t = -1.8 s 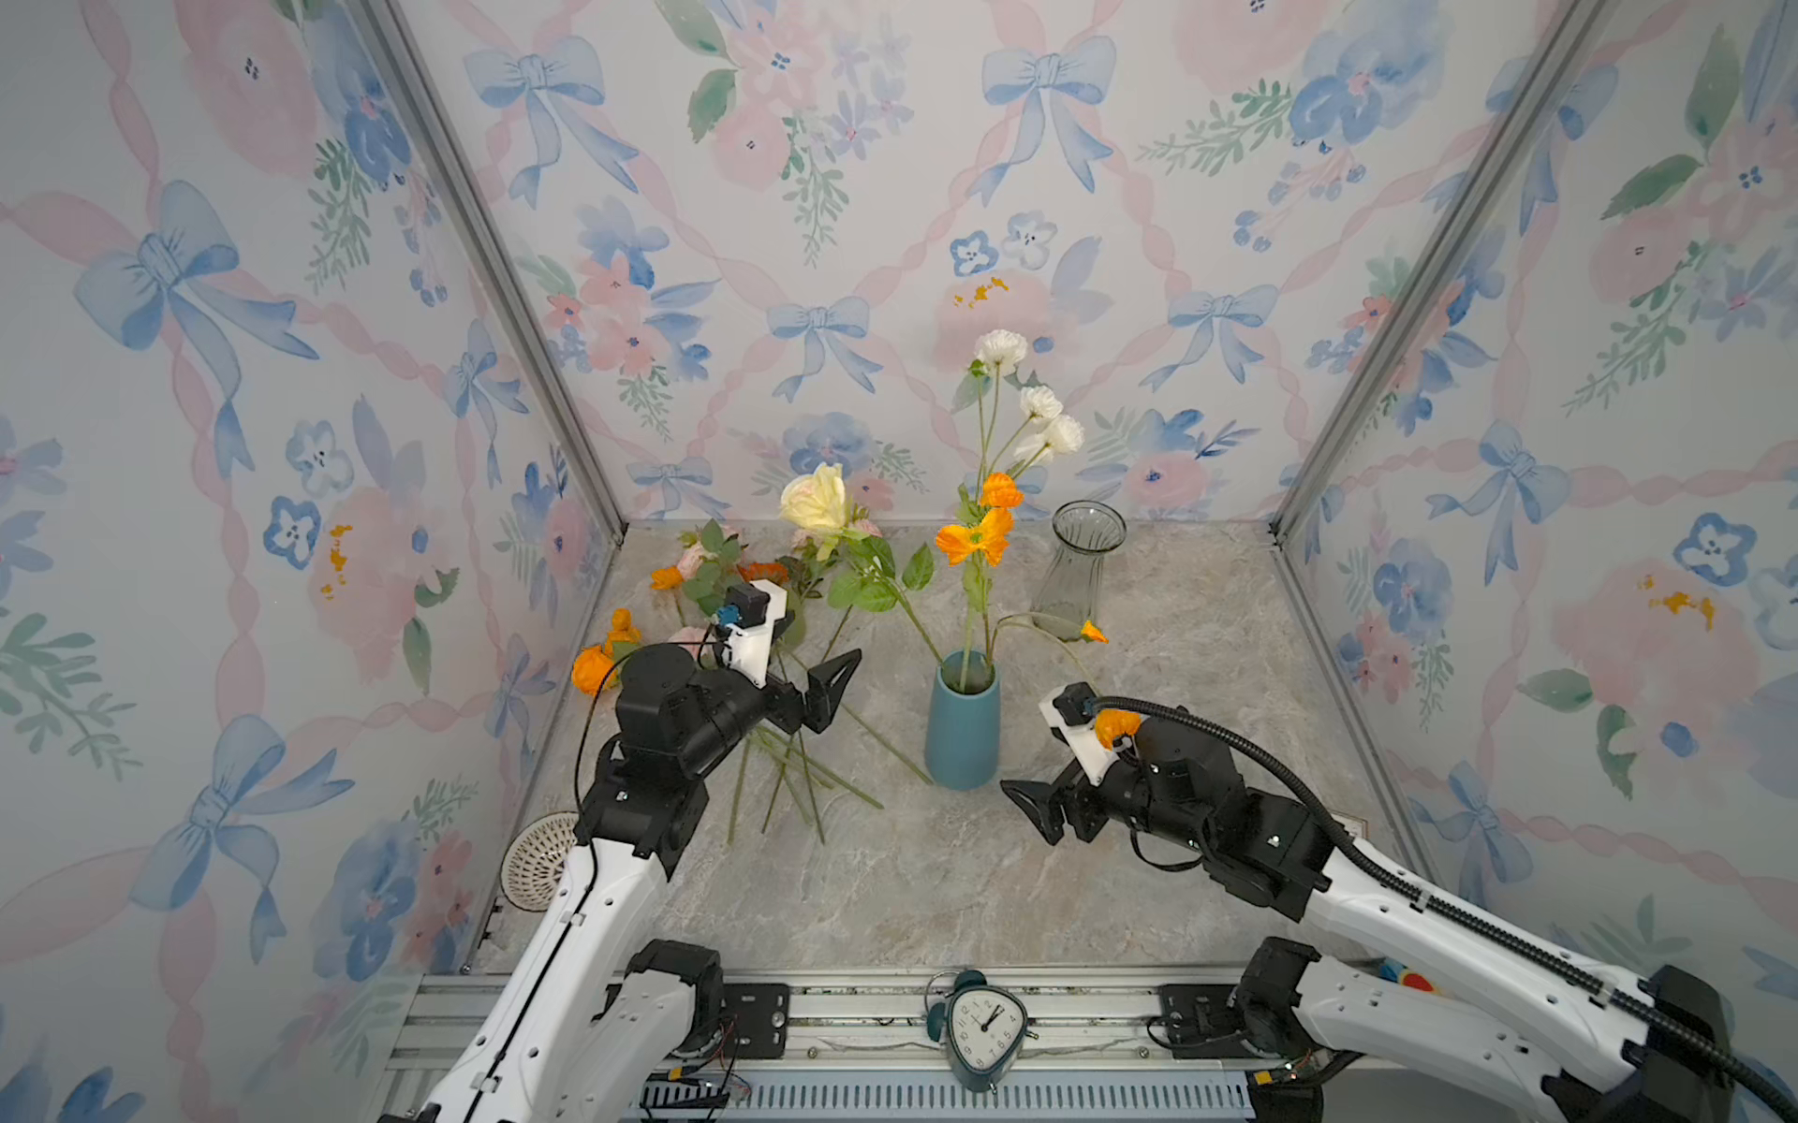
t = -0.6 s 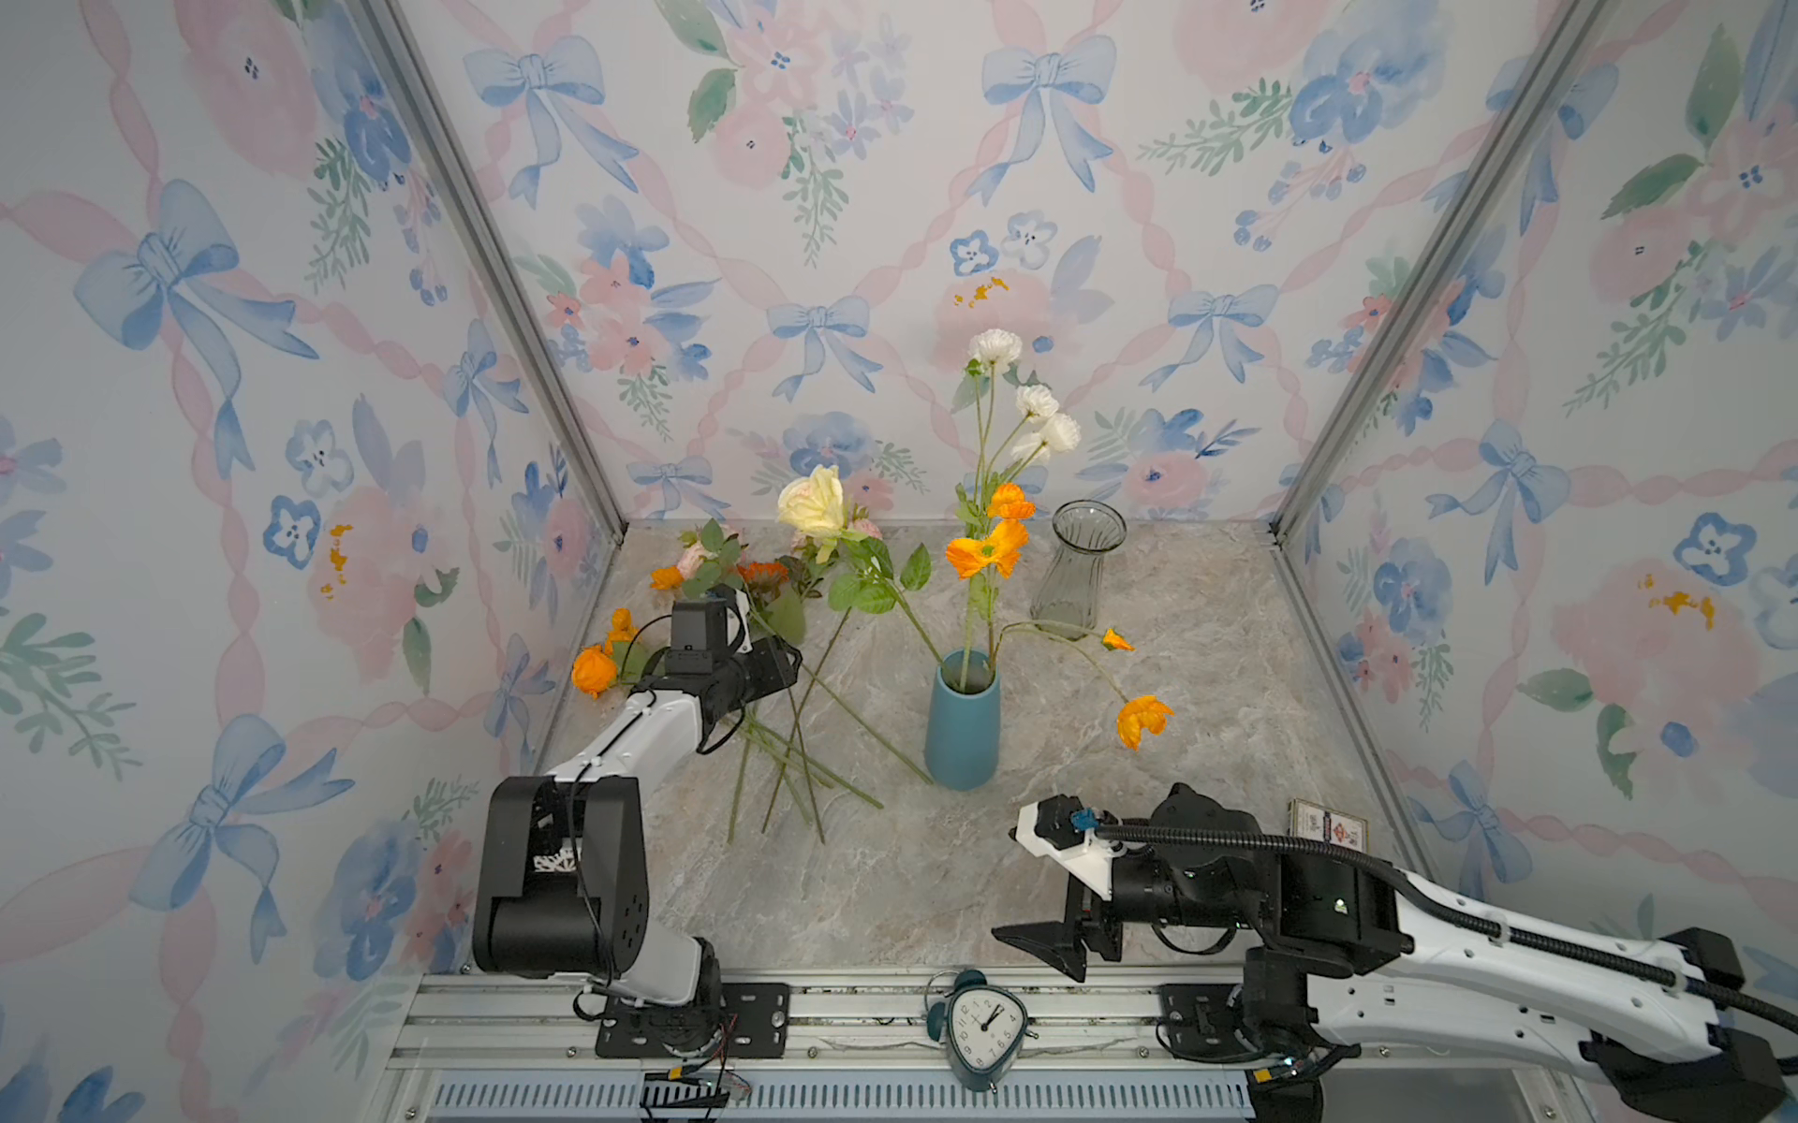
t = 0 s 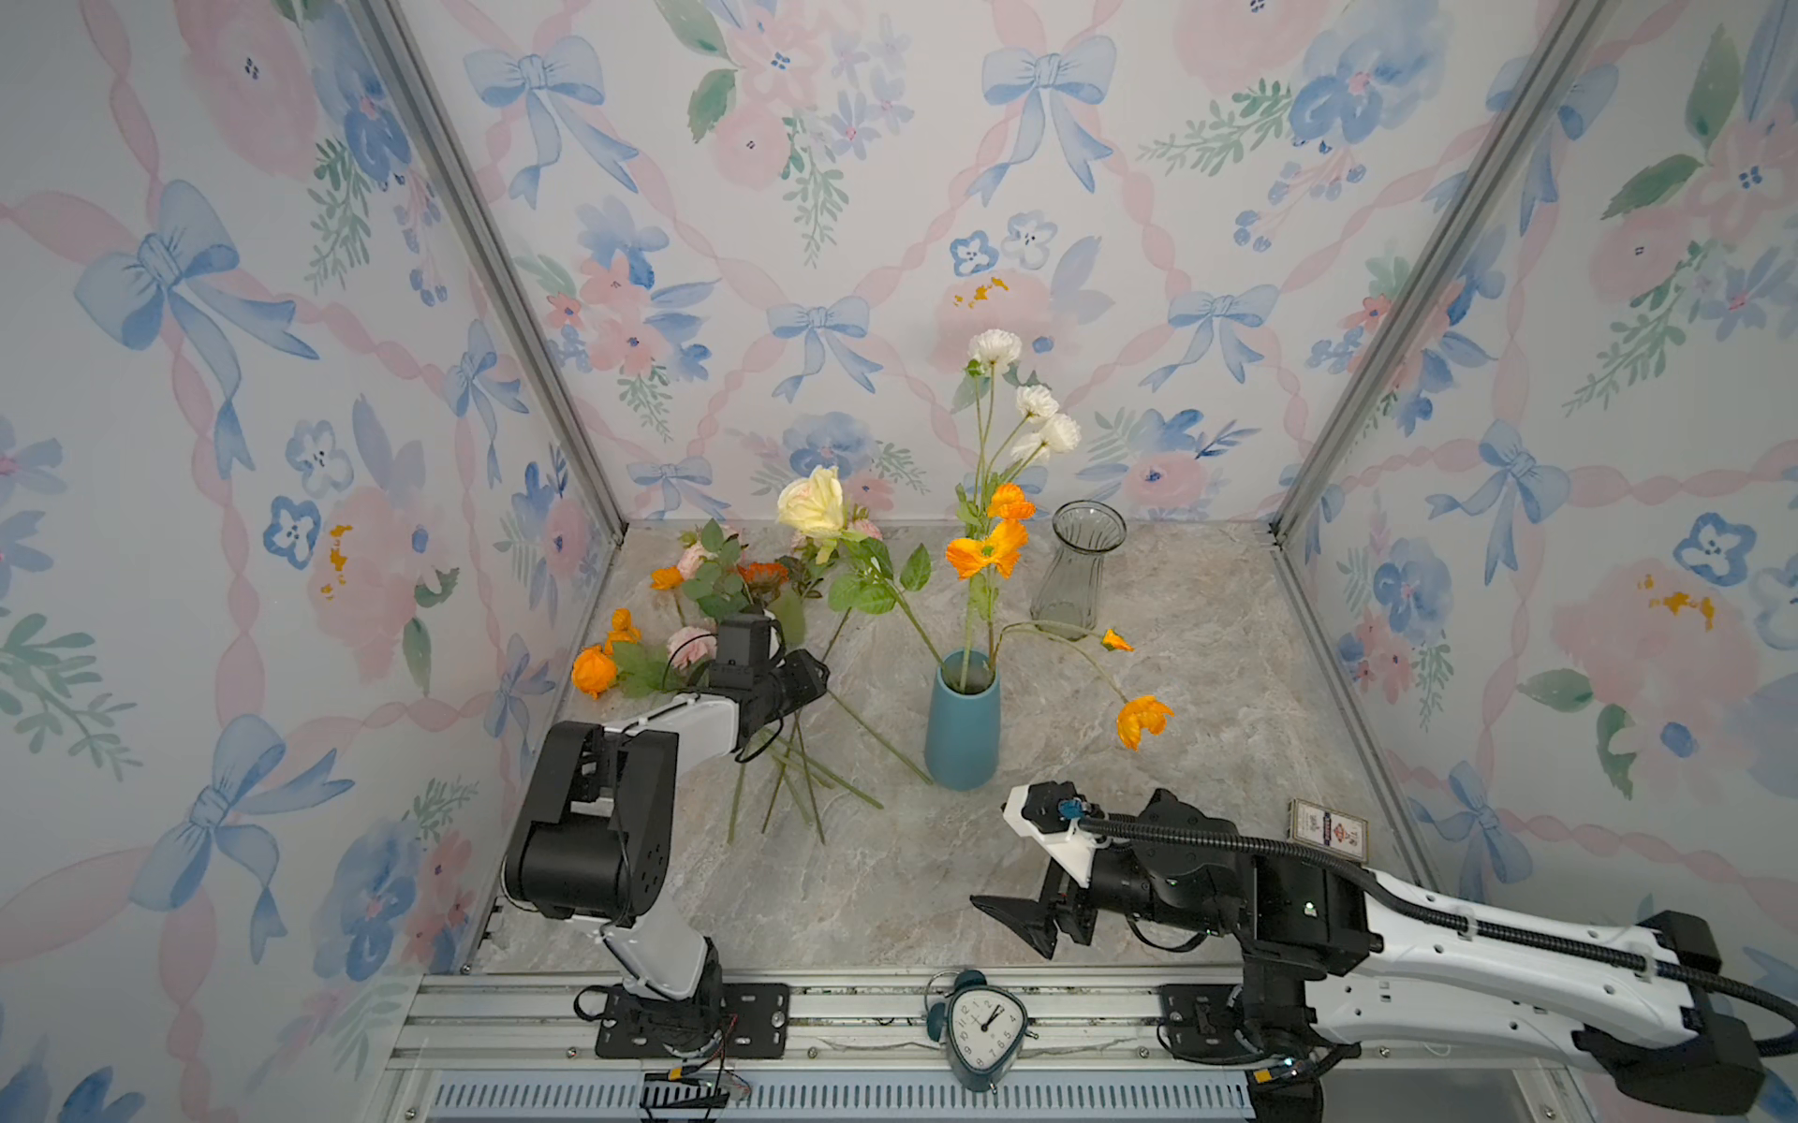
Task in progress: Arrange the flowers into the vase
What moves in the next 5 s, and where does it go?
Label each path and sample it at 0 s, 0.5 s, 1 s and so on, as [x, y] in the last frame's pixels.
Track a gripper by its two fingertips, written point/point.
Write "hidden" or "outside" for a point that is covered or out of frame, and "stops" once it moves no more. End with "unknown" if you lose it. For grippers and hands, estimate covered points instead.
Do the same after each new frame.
pink rose spray: [764, 634] [764, 634] [764, 600] [720, 498] [583, 407] [633, 337] [805, 298] [923, 354] [953, 449] [937, 473] [899, 493]
robot's left gripper: [803, 684]/[827, 671] [807, 683]/[826, 670] [818, 665]/[820, 663] [773, 606]/[775, 604] [708, 587]/[711, 586] [783, 561]/[786, 562] [895, 536]/[899, 538] [952, 566]/[955, 568] [950, 623]/[955, 627] [938, 624]/[969, 642] [884, 627]/[924, 647]
robot's right gripper: [972, 901]/[1003, 812] [959, 898]/[991, 812] [951, 895]/[979, 807] [954, 876]/[974, 788] [959, 864]/[984, 778] [959, 839]/[993, 759] [959, 821]/[997, 747] [962, 809]/[1003, 738] stops

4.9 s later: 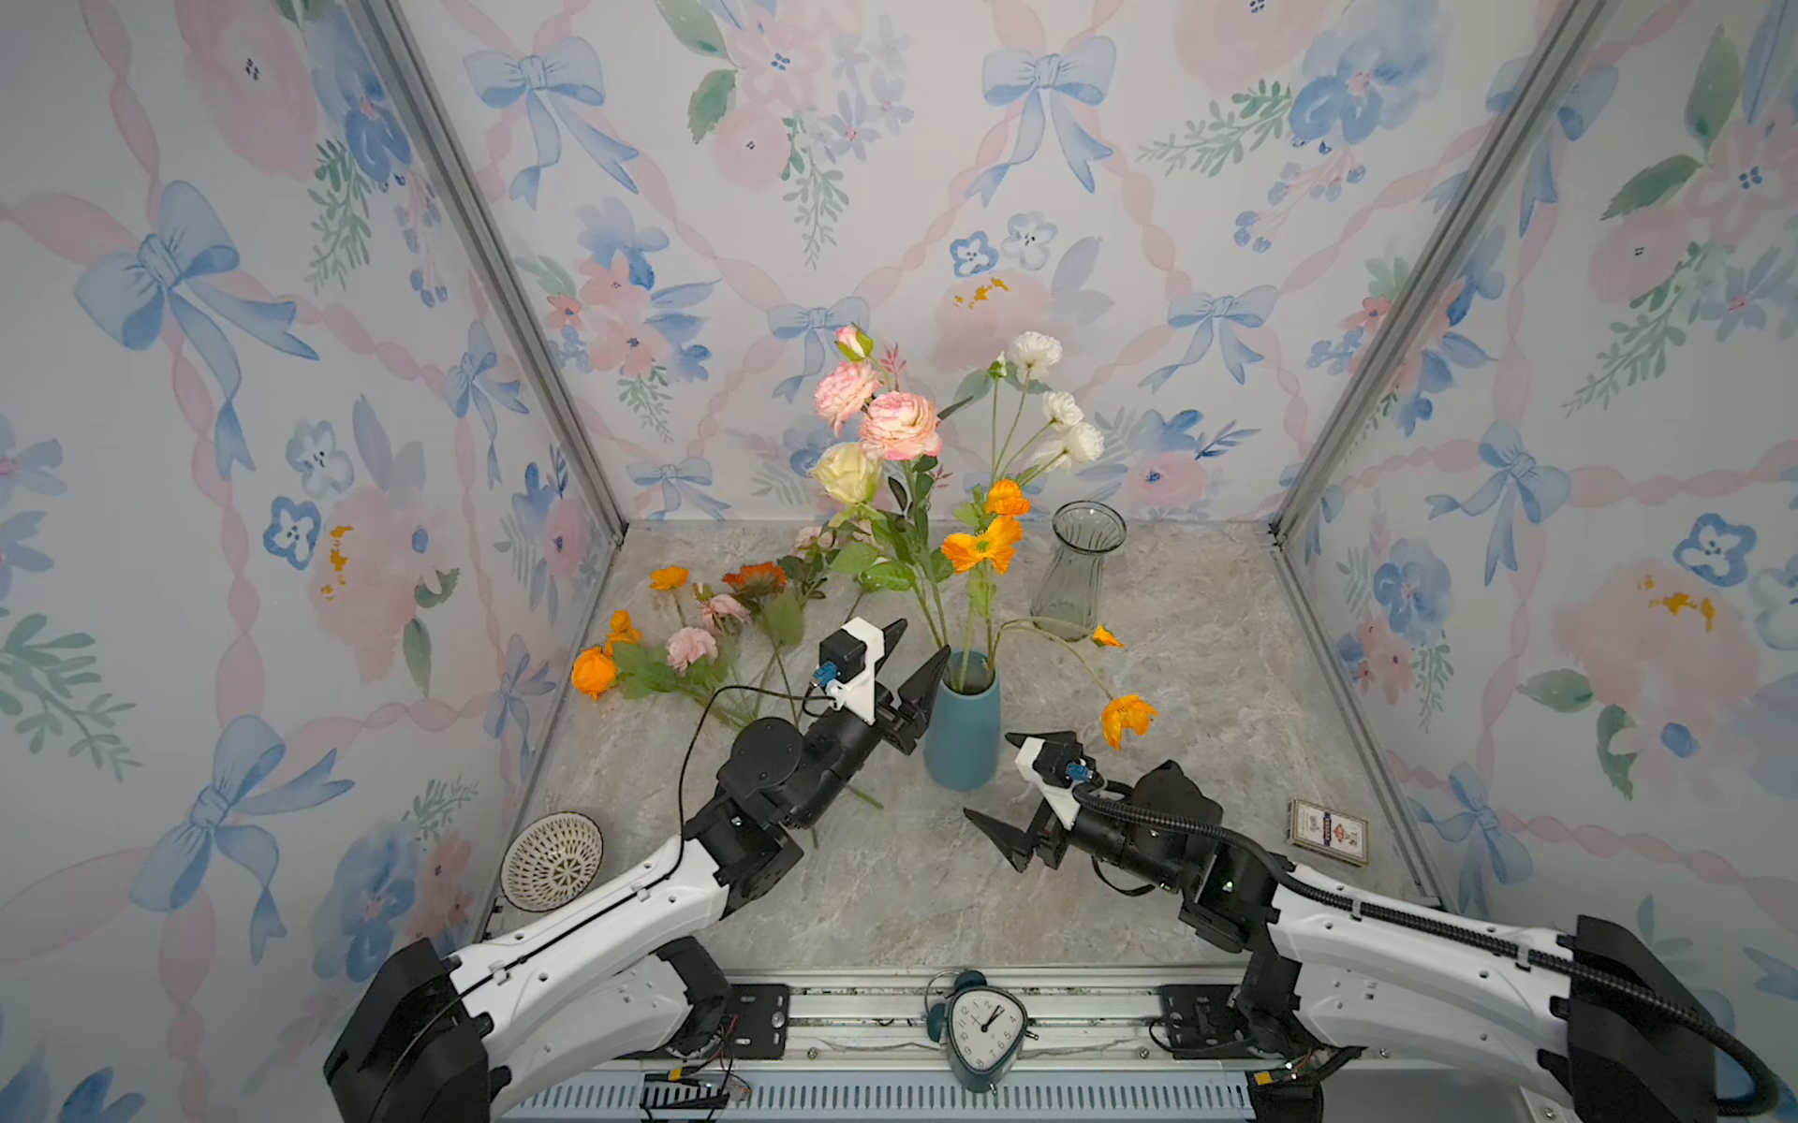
orange sunflower: [778, 657] [778, 657] [778, 657] [778, 657] [778, 657] [765, 617] [809, 532] [868, 438] [950, 398] [1018, 460] [1021, 516]
robot's left gripper: [906, 623]/[948, 648] [771, 663]/[806, 658] [788, 678]/[812, 669] [782, 677]/[802, 670] [785, 684]/[798, 678] [777, 655]/[779, 654] [739, 632]/[742, 631] [871, 577]/[874, 579] [969, 542]/[971, 544] [998, 581]/[1001, 583] [995, 622]/[998, 626]

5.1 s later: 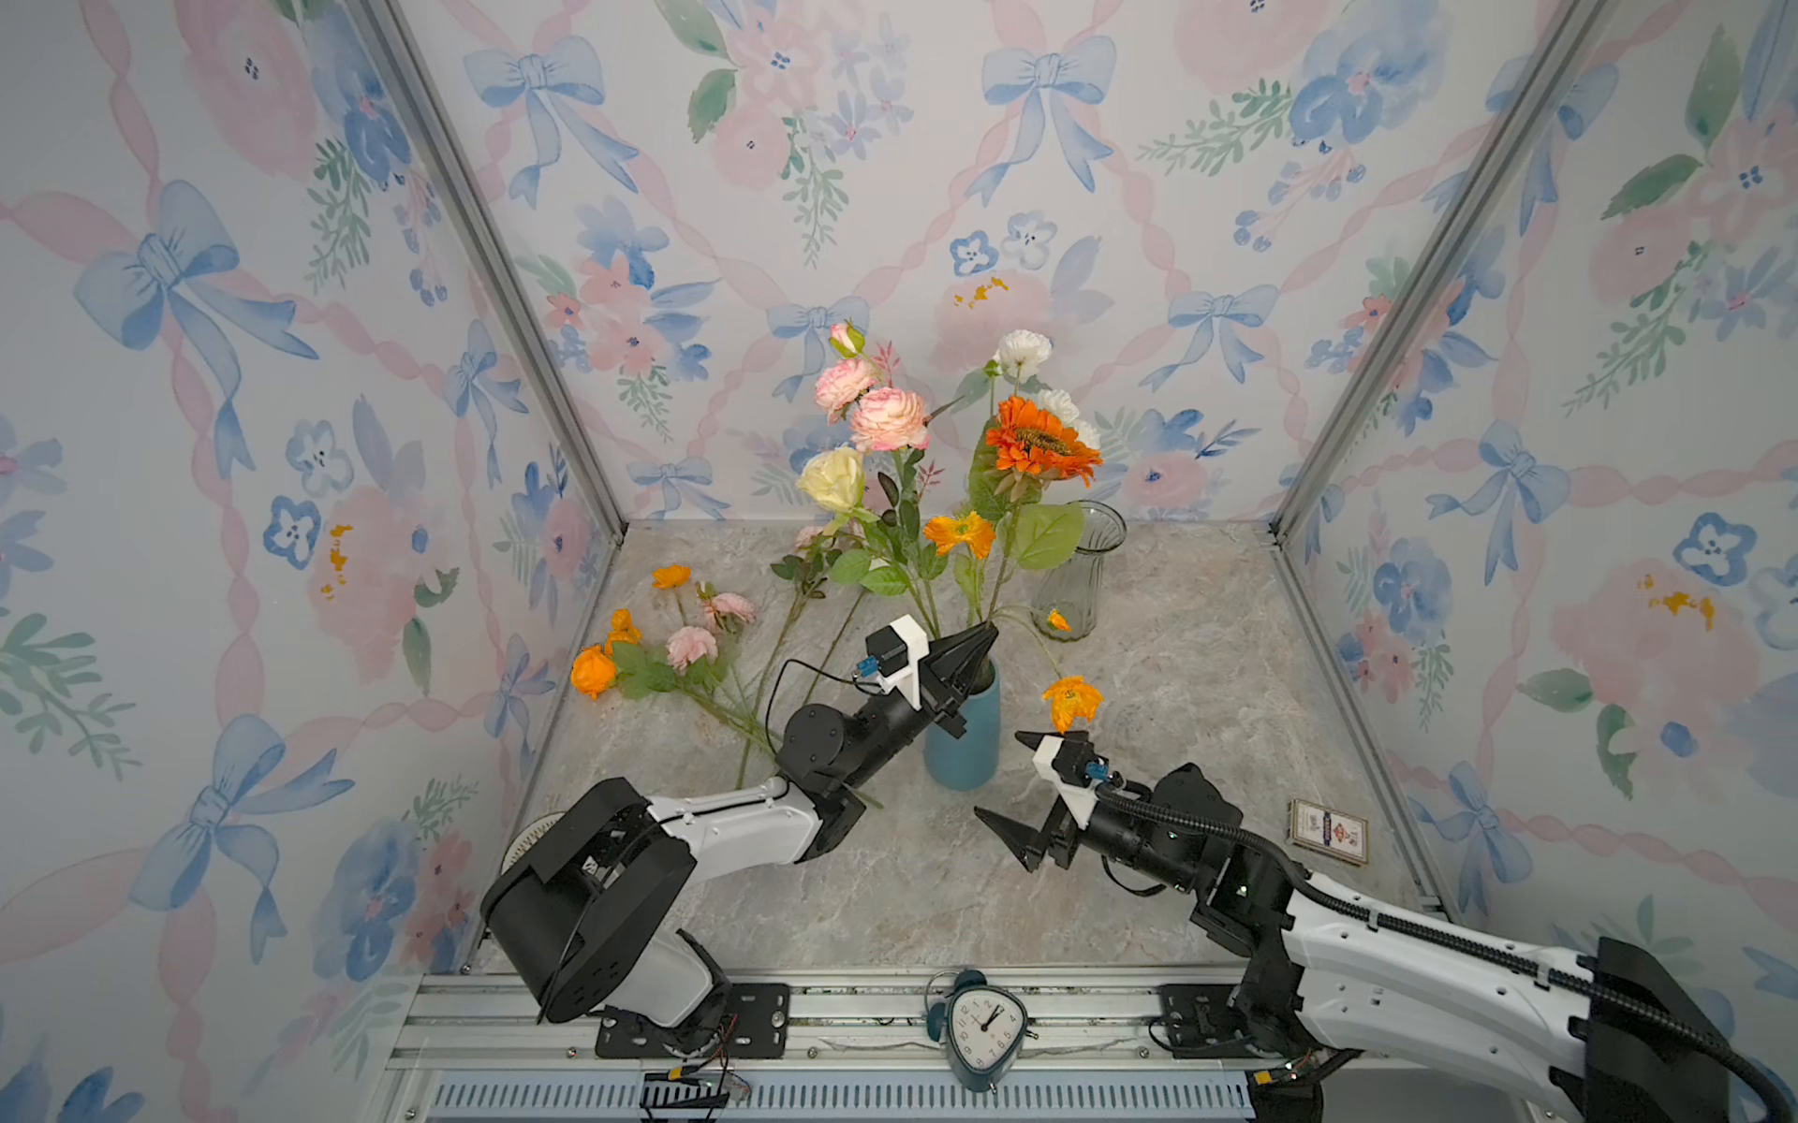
pink rose spray: [896, 489] [896, 489] [896, 489] [896, 489] [896, 489] [896, 489] [896, 489] [885, 486] [896, 411] [907, 337] [913, 329]
orange sunflower: [1020, 525] [955, 629] [968, 665] [966, 695] [974, 702] [969, 702] [964, 702] [952, 699] [926, 578] [899, 458] [902, 462]
blue ceramic vase: [964, 722] [964, 722] [964, 722] [964, 722] [964, 722] [964, 722] [964, 722] [961, 719] [961, 642] [961, 564] [955, 556]
cream rose: [877, 547] [877, 547] [877, 547] [877, 547] [877, 547] [877, 547] [877, 547] [868, 547] [885, 467] [902, 387] [902, 379]
white flower spray: [1020, 469] [1020, 469] [1020, 469] [1020, 469] [1020, 469] [1020, 469] [1020, 469] [1011, 466] [1023, 404] [1034, 343] [1053, 351]
orange poppy spray: [1000, 595] [1000, 595] [996, 592] [990, 590] [990, 588] [980, 581] [975, 578] [964, 573] [964, 489] [964, 404] [969, 401]
robot's left gripper: [993, 628]/[997, 633] [974, 638]/[988, 654] [957, 624]/[1013, 687] [914, 640]/[971, 707] [883, 678]/[932, 750] [871, 683]/[923, 755] [871, 683]/[923, 755] [871, 683]/[922, 754] [863, 678]/[917, 748] [841, 668]/[898, 731] [845, 668]/[900, 733]
robot's right gripper: [977, 808]/[1017, 737] [975, 809]/[1015, 738] [978, 804]/[1019, 735] [998, 782]/[1043, 718] [988, 758]/[1035, 702] [944, 712]/[990, 659] [933, 702]/[980, 650] [932, 693]/[971, 651] [936, 610]/[978, 580] [933, 518]/[975, 497] [932, 510]/[975, 491]

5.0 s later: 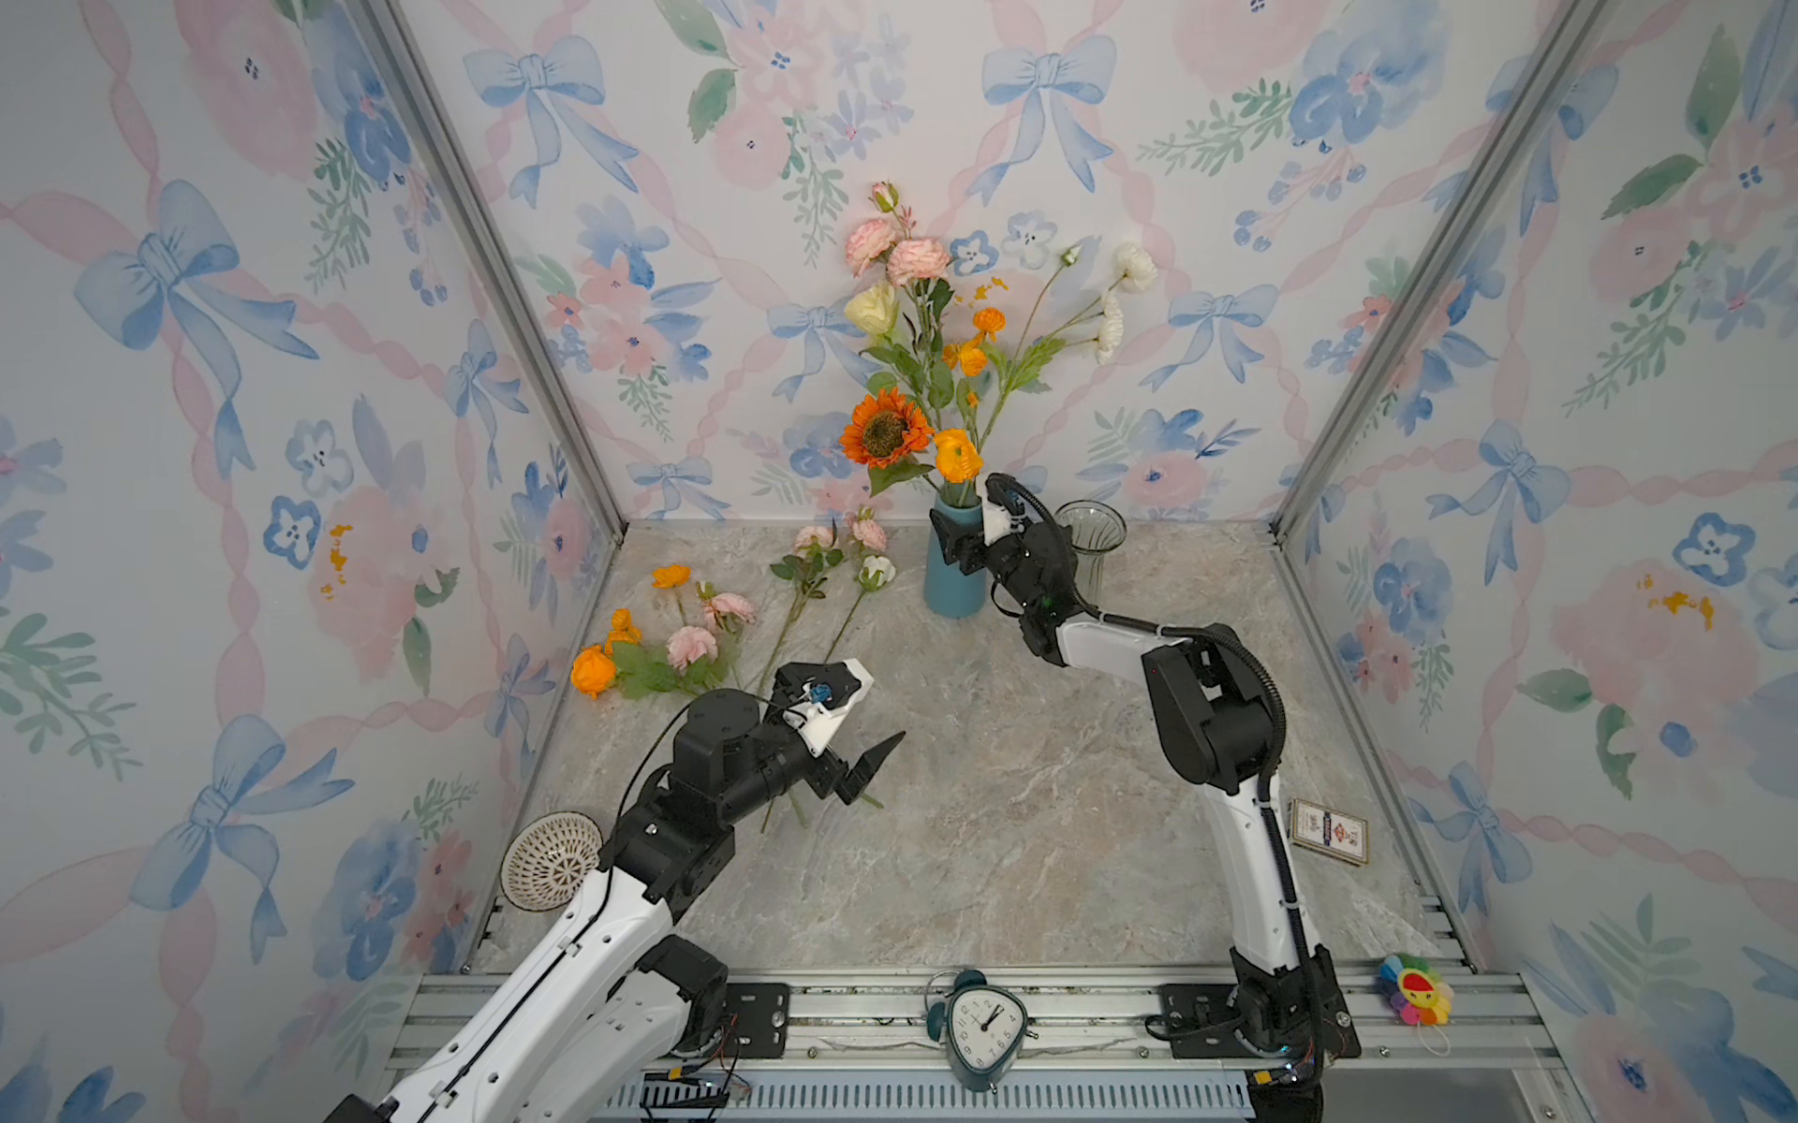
orange sunflower: [902, 463] [916, 491] stops
ribbed glass vase: [1076, 567] [1076, 567] [1076, 567] [1076, 567] [1076, 567] [1076, 567] [1076, 565] [1071, 574] [1068, 612] [1020, 683] [991, 747]
robot's left gripper: [845, 669]/[900, 734] [849, 670]/[903, 736] [849, 670]/[903, 736] [849, 670]/[903, 736] [852, 672]/[905, 739] [854, 673]/[907, 740] [856, 674]/[908, 741] [856, 674]/[908, 741] [855, 673]/[907, 741] [853, 692]/[907, 751] [844, 719]/[899, 750]
robot's right gripper: [932, 510]/[975, 491] [929, 524]/[982, 501] [940, 555]/[995, 528] [1003, 589]/[1065, 562] [1062, 596]/[1128, 581] [1047, 581]/[1106, 567] [1040, 543]/[1098, 528] [1048, 546]/[1087, 535] [1052, 597]/[1092, 578] [988, 683]/[1023, 646] [961, 741]/[992, 703]

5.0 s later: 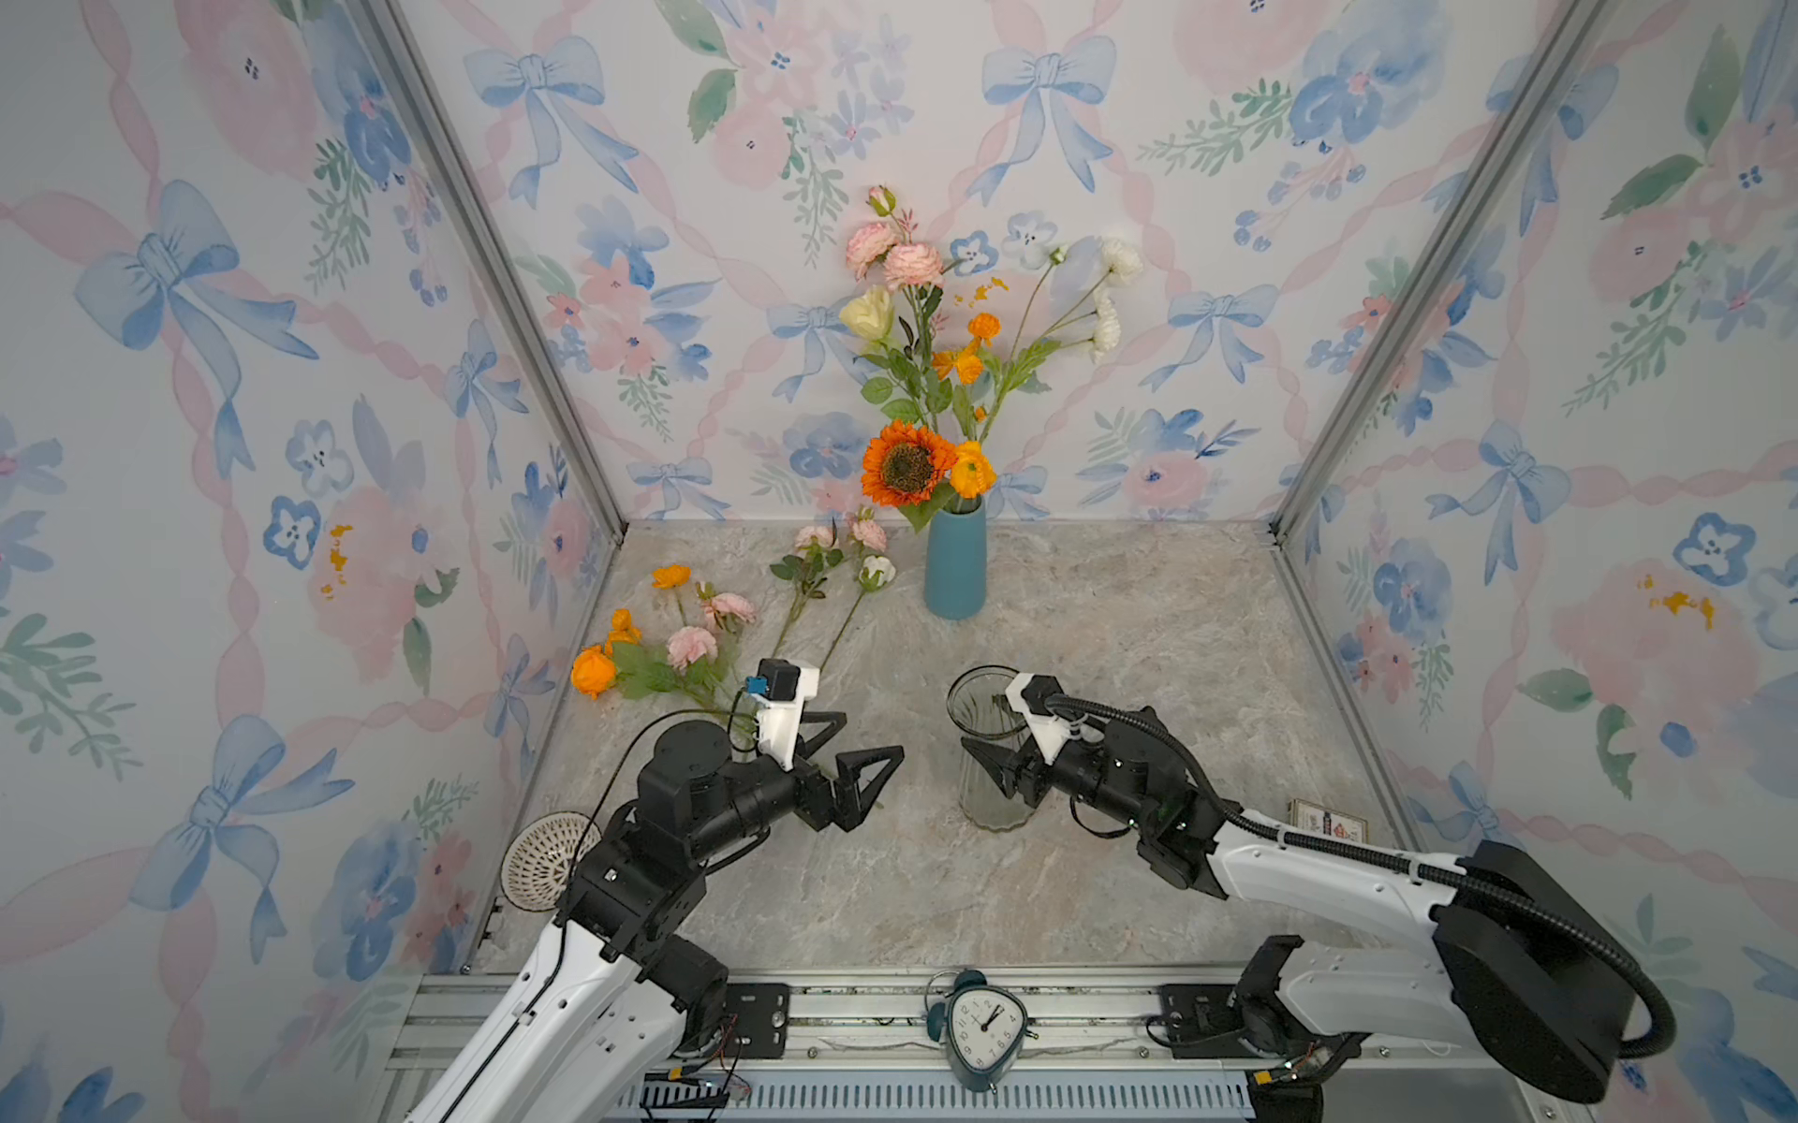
robot's left gripper: [845, 719]/[899, 751] [806, 723]/[874, 733] [740, 720]/[809, 702] [722, 728]/[763, 699] [710, 728]/[728, 710] [713, 724]/[722, 714] stops
robot's right gripper: [963, 740]/[994, 701] [952, 741]/[984, 703] [945, 738]/[994, 684] [959, 770]/[1002, 711] [948, 888]/[971, 805] [887, 928]/[910, 841] stops

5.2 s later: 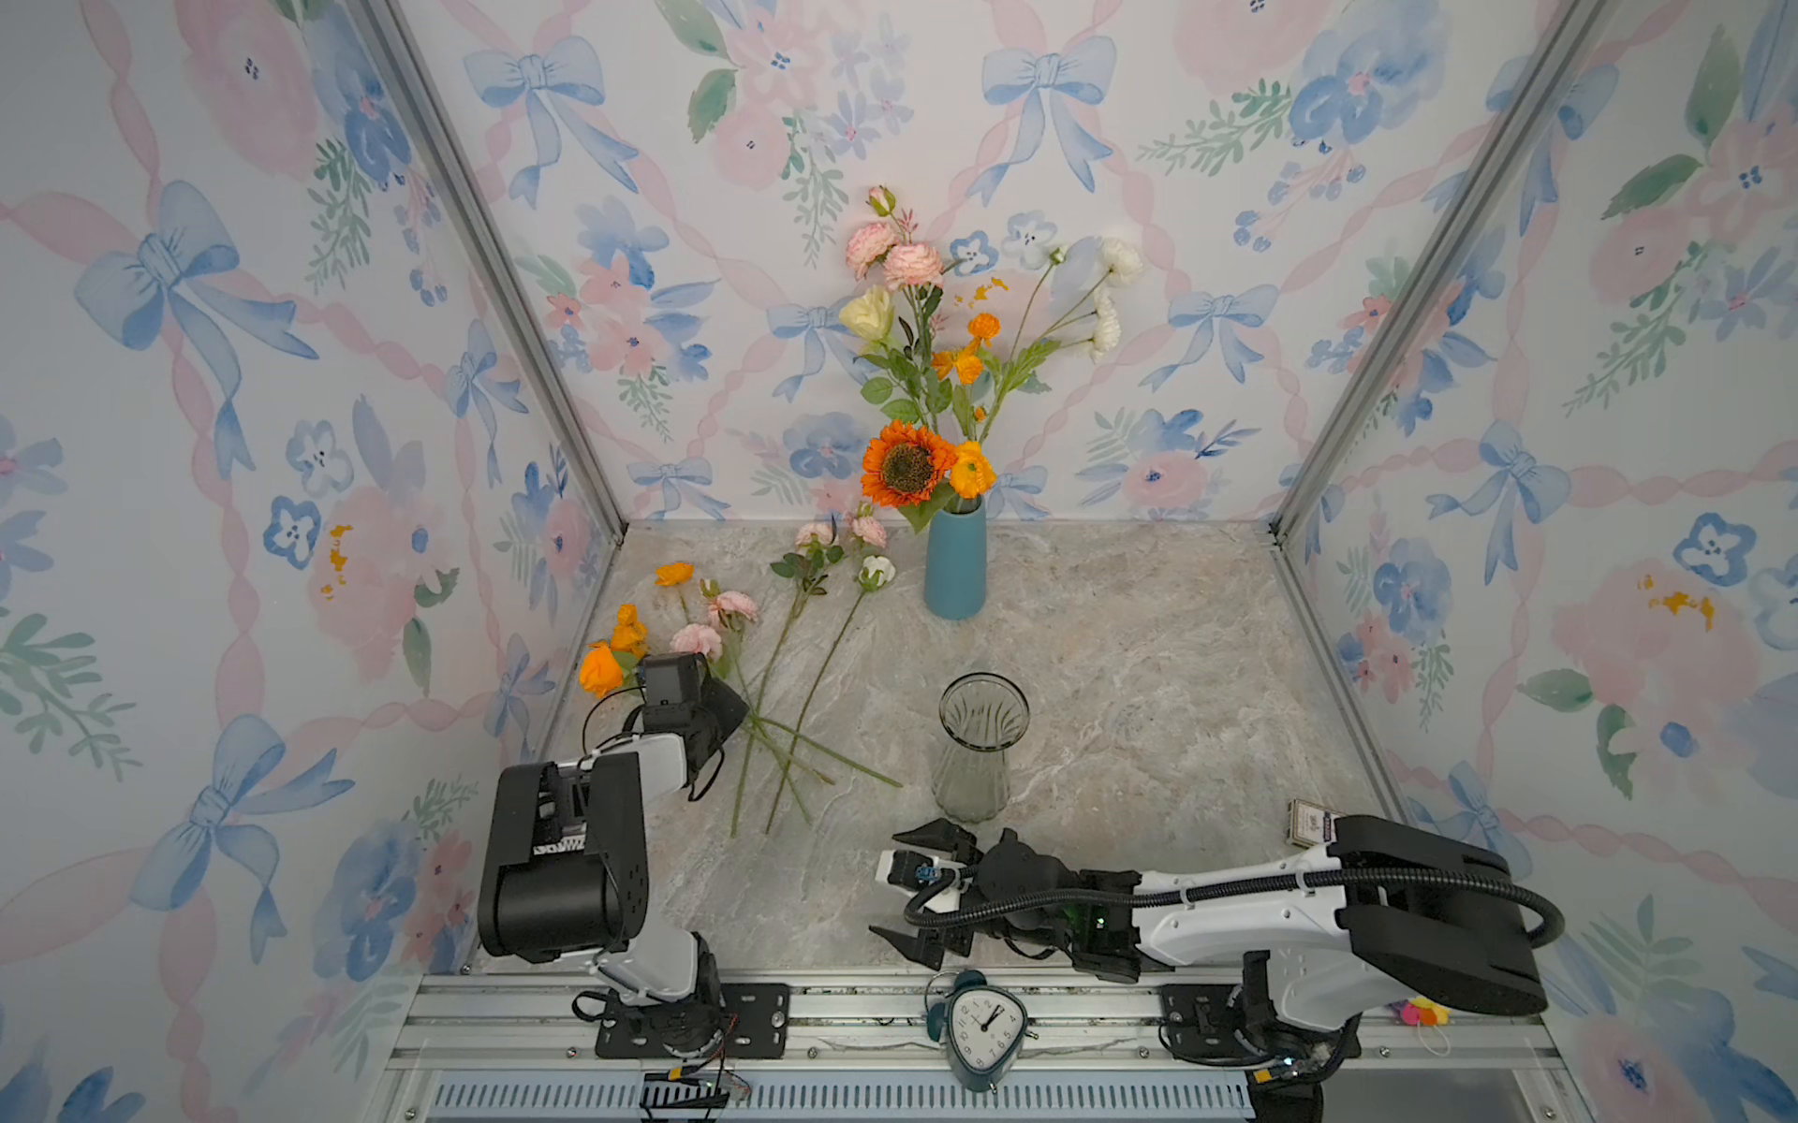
orange rose: [694, 702] [694, 702] [694, 702] [694, 702] [694, 699] [689, 673] [642, 581] [667, 470] [822, 408] [931, 387] [1027, 502]
robot's left gripper: [725, 713]/[733, 703] [731, 705]/[741, 694] [733, 713]/[742, 702] [732, 713]/[740, 703] [737, 707]/[740, 703] [726, 694]/[728, 692] [707, 630]/[710, 629] [692, 541]/[696, 541] [894, 536]/[897, 538] [974, 510]/[977, 512] [1020, 596]/[1023, 599]
robot's right gripper: [873, 929]/[895, 842] [872, 931]/[893, 844] [871, 933]/[892, 845] [871, 932]/[892, 845] [871, 933]/[892, 845] [868, 930]/[889, 843] [908, 904]/[935, 810] [1001, 766]/[1054, 690] [1019, 776]/[1068, 710] [1010, 781]/[1056, 713] [1008, 782]/[1053, 714]

